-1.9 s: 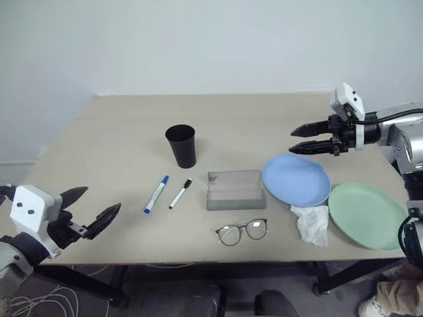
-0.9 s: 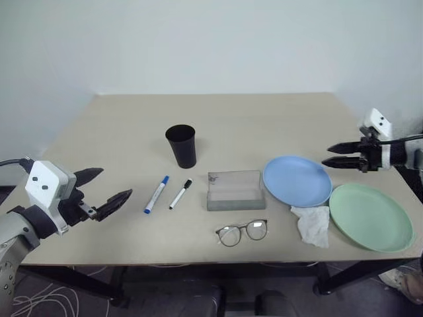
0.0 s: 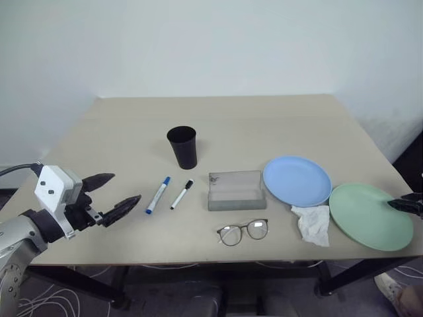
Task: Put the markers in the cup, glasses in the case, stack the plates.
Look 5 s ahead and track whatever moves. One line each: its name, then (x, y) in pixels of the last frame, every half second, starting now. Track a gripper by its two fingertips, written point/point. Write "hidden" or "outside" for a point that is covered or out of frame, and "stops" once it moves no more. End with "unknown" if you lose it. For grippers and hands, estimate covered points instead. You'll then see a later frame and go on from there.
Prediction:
green plate: (371, 217) (366, 211) (362, 192) (337, 182) (312, 171) (291, 164) (290, 166) (290, 171) stops
blue plate: (297, 181) (293, 179) (289, 170) (290, 171) stops
left gripper: (115, 174)/(141, 195) (125, 180)/(148, 204) (133, 184)/(153, 209) (133, 184)/(153, 209) (132, 184)/(153, 208) (131, 186)/(152, 209) (127, 184)/(149, 209) (123, 180)/(146, 204) (123, 182)/(145, 207) (124, 183)/(144, 211) (124, 185)/(143, 213)
right gripper: (400, 197)/(387, 202) (394, 194)/(390, 198) (391, 181)/(394, 184) (364, 169)/(367, 172) (337, 157)/(340, 161) (315, 150)/(317, 153) (314, 154)/(317, 157) (320, 145)/(310, 153) (319, 166)/(311, 175) (319, 187)/(312, 196) (317, 205)/(311, 213)

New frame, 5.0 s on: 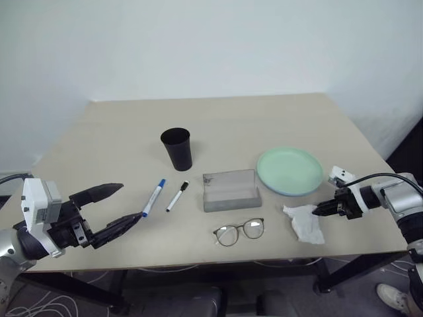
white tissue: (305, 223) (289, 184) (283, 164) (288, 170) (290, 172) (292, 172) stops
left gripper: (124, 185)/(143, 213) (124, 183)/(143, 211) (126, 181)/(146, 210) (137, 180)/(156, 208) (171, 183)/(186, 211) (204, 197)/(215, 225) (237, 211)/(244, 238) (249, 223)/(251, 236) (249, 223)/(252, 232) (249, 219)/(250, 229) (247, 223)/(248, 234)
right gripper: (317, 205)/(311, 213) (303, 171)/(298, 177) (299, 154)/(294, 158) (304, 136)/(302, 142) (299, 138)/(299, 147) (290, 149)/(292, 158) (281, 159)/(284, 170) (279, 162)/(282, 172) stops

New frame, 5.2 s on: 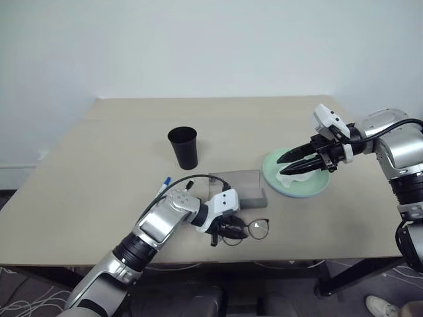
eyeglasses: (244, 232) (244, 232) (244, 219) (231, 176) (236, 182) (234, 194) (232, 205) (231, 209) (231, 209) hidden hidden
grey glasses case: (236, 191) (236, 191) (236, 191) (236, 191) (236, 191) (235, 196) (233, 201) (233, 203) (233, 203) (233, 207) (233, 211)
left gripper: (247, 225)/(248, 236) (250, 227)/(251, 235) (249, 217)/(250, 220) (237, 173)/(237, 176) (241, 180)/(241, 184) (239, 187)/(240, 194) (238, 194)/(239, 205) (236, 183)/(237, 197) (223, 176)/(225, 181) (224, 195)/(225, 197) (217, 212)/(220, 215)
right gripper: (276, 162)/(280, 172) (276, 162)/(279, 173) (274, 162)/(277, 172) (274, 161)/(276, 172) (272, 160)/(274, 170) (271, 160)/(274, 170) (271, 159)/(273, 170) (272, 158)/(274, 169) (275, 156)/(277, 166) (283, 151)/(285, 162) (285, 150)/(286, 160)

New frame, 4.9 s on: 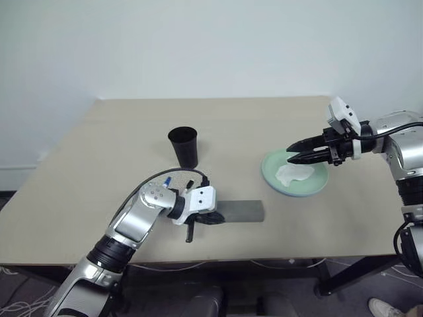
black-capped marker: (180, 195) (180, 195) (180, 195) (184, 193) (188, 176) (199, 137) (195, 110) hidden hidden hidden hidden
left gripper: (224, 218)/(225, 221) (191, 187)/(200, 195) (176, 182)/(188, 189) (187, 182)/(195, 187) (198, 164)/(202, 167) (209, 121)/(213, 125) (197, 93)/(204, 97) (184, 98)/(198, 104) (172, 103)/(191, 110) (163, 143)/(180, 151) (153, 184)/(169, 191)
right gripper: (286, 150)/(287, 160) (282, 150)/(284, 160) (279, 149)/(280, 159) (276, 150)/(278, 160) (275, 150)/(276, 160) (273, 150)/(274, 160) (272, 150)/(273, 160) (271, 150)/(273, 160) (270, 150)/(272, 160) stops

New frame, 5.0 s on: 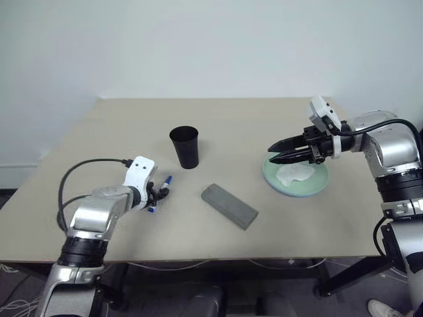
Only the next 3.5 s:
blue-capped marker: (161, 194) (167, 193) (193, 171) (200, 103) (184, 113) (178, 121) (188, 145) (186, 144)
left gripper: (153, 184)/(169, 191) (169, 181)/(177, 187) (201, 161)/(206, 167) (201, 89)/(207, 93) (183, 100)/(190, 102) (177, 106)/(184, 109) (175, 106)/(191, 112) (172, 104)/(199, 116)

